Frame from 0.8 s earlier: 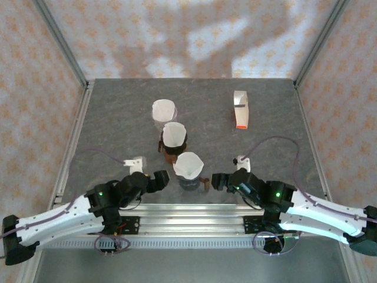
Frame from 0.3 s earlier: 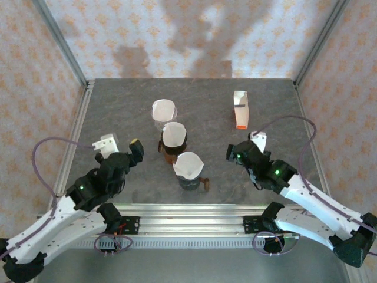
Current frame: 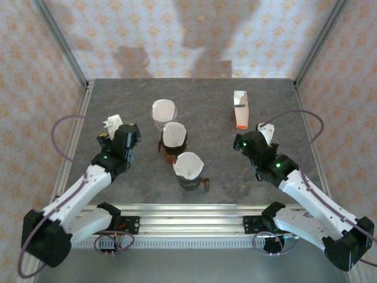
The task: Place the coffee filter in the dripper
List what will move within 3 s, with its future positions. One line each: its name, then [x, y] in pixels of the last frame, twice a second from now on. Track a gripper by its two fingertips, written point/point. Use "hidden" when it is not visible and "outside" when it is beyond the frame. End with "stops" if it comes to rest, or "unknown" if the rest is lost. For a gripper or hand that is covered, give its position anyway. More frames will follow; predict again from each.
robot's right gripper: [242, 137]/[266, 143] [244, 135]/[267, 141] [252, 129]/[275, 135] [260, 135]/[281, 142] [259, 131]/[279, 137] stops

